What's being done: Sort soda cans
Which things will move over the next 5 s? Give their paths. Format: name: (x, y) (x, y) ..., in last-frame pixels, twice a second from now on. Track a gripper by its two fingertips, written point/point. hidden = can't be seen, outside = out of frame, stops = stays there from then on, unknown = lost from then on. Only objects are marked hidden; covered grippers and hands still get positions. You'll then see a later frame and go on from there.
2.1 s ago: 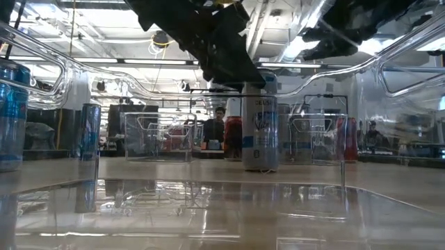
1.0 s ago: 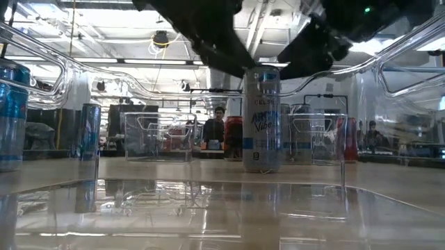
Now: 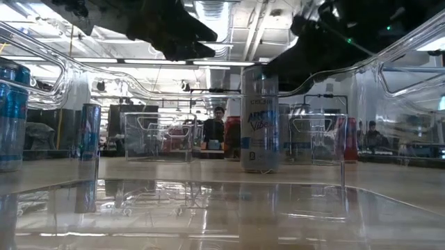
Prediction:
white Celsius can: (260, 119) (259, 119) (261, 115) (272, 76) (278, 87) (283, 113) (284, 128) stops
robot's left gripper: (214, 53)/(216, 38) (214, 52)/(216, 38) (212, 54)/(218, 43) (211, 42)/(219, 31) (208, 53)/(217, 46) (206, 63)/(215, 57) (204, 67)/(214, 62) stops
robot's right gripper: (263, 75)/(260, 92) (254, 81)/(251, 98) (256, 75)/(253, 88) (267, 29)/(267, 44) (283, 36)/(286, 47) (280, 81)/(286, 87) (272, 104)/(279, 108) (271, 103)/(278, 108) (270, 104)/(279, 110) (270, 105)/(280, 111) (272, 107)/(282, 113)

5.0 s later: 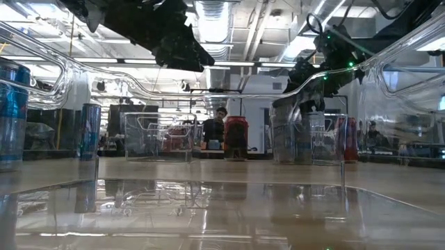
white Celsius can: hidden hidden hidden hidden hidden hidden hidden hidden hidden (11, 108) (53, 90)
robot's left gripper: (203, 70)/(213, 64) (204, 69)/(213, 62) (204, 68)/(213, 62) (182, 70)/(191, 65) (128, 68)/(132, 59) (65, 54)/(48, 23) (24, 67)/(3, 46) (14, 68)/outside (4, 84)/outside (6, 86)/outside (54, 62)/(42, 58)
robot's right gripper: (272, 107)/(282, 113) (271, 105)/(281, 113) (270, 96)/(281, 106) (273, 61)/(280, 75) (277, 50)/(282, 66) (276, 44)/(280, 63) (277, 45)/(280, 65) (277, 47)/(280, 66) (276, 45)/(280, 64) (276, 39)/(279, 59) (275, 43)/(278, 64)

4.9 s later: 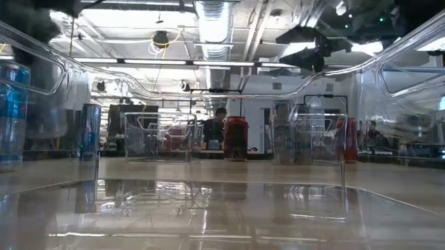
white Celsius can: (46, 90) (81, 91) (145, 82) (199, 100) (220, 118) (225, 120) (225, 120) (226, 120) (227, 120) (229, 121) (230, 121)
robot's left gripper: (46, 66)/(33, 62) (89, 60)/(77, 55) (150, 64)/(140, 58) (202, 85)/(190, 79) (217, 94)/(208, 89) (225, 91)/(215, 87) (214, 64)/(206, 55) (205, 77)/(200, 69) (205, 89)/(206, 89) (209, 85)/(211, 84) (209, 85)/(212, 84)
robot's right gripper: (275, 42)/(278, 62) (276, 48)/(280, 68) (279, 54)/(282, 75) (284, 52)/(281, 72) (270, 55)/(264, 72) (270, 53)/(265, 72) (262, 37)/(259, 63) (246, 45)/(245, 67) (224, 66)/(225, 84) (224, 71)/(223, 89) (224, 80)/(224, 92)

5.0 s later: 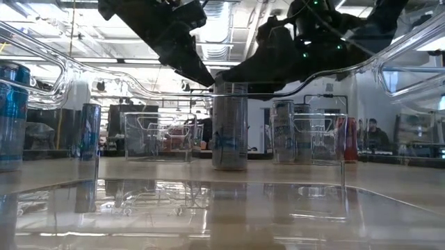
white Celsius can: (230, 121) (253, 104) (278, 104) (303, 103) (318, 109) (316, 122) (311, 128) (309, 130) stops
robot's left gripper: (209, 85)/(212, 84) (210, 76)/(217, 74) (208, 79)/(216, 73) (205, 77)/(212, 71) (201, 79)/(208, 76) (202, 79)/(209, 77) (201, 80)/(209, 78) (199, 82)/(207, 80) (195, 79)/(205, 83) (190, 88)/(200, 95) (213, 64)/(227, 64)
robot's right gripper: (224, 80)/(224, 92) (246, 57)/(245, 69) (281, 19)/(282, 32) (298, 45)/(303, 52) (306, 79)/(312, 84) (299, 98)/(306, 101) (293, 106)/(301, 109) (291, 104)/(303, 109) (294, 80)/(305, 90) (305, 61)/(314, 73) (310, 56)/(320, 70)

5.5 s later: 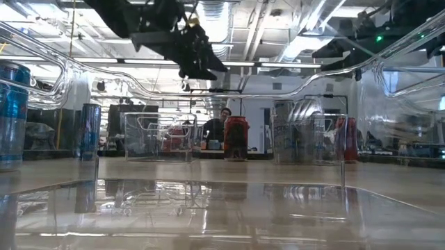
robot's left gripper: (217, 80)/(226, 74) (230, 103)/(238, 99) (227, 103)/(236, 100) (225, 105)/(233, 103) (221, 111)/(227, 110) (207, 122)/(212, 120) (206, 98)/(209, 94) (196, 95)/(199, 92) stops
robot's right gripper: (310, 55)/(320, 69) (311, 60)/(321, 73) (311, 61)/(321, 73) (311, 58)/(321, 71) (296, 50)/(301, 66) (249, 65)/(256, 73) (226, 94)/(233, 98) (234, 111)/(240, 117) (230, 121)/(235, 126) (231, 122)/(235, 124) (230, 109)/(231, 113)

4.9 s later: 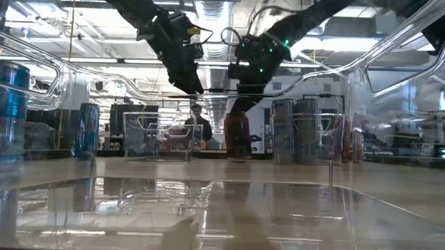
red and black soda can: (238, 135) (230, 133) (218, 132) (217, 132) (216, 132) (197, 141) (183, 149) stops
robot's left gripper: (196, 97)/(201, 93) (196, 82)/(199, 76) (177, 71)/(176, 60) (175, 63)/(171, 50) (173, 56)/(170, 44) (170, 60)/(166, 48) (166, 65)/(162, 55) (154, 102)/(148, 101) (163, 96)/(158, 94) (150, 100)/(139, 101) (150, 100)/(139, 100)
robot's right gripper: (230, 113)/(232, 115) (225, 107)/(224, 114) (210, 100)/(209, 108) (205, 108)/(207, 112) (189, 95)/(193, 100) (191, 96)/(199, 103) (196, 95)/(200, 102) (239, 102)/(239, 109) outside/(274, 17) (253, 41)/(253, 64) (208, 107)/(211, 117)

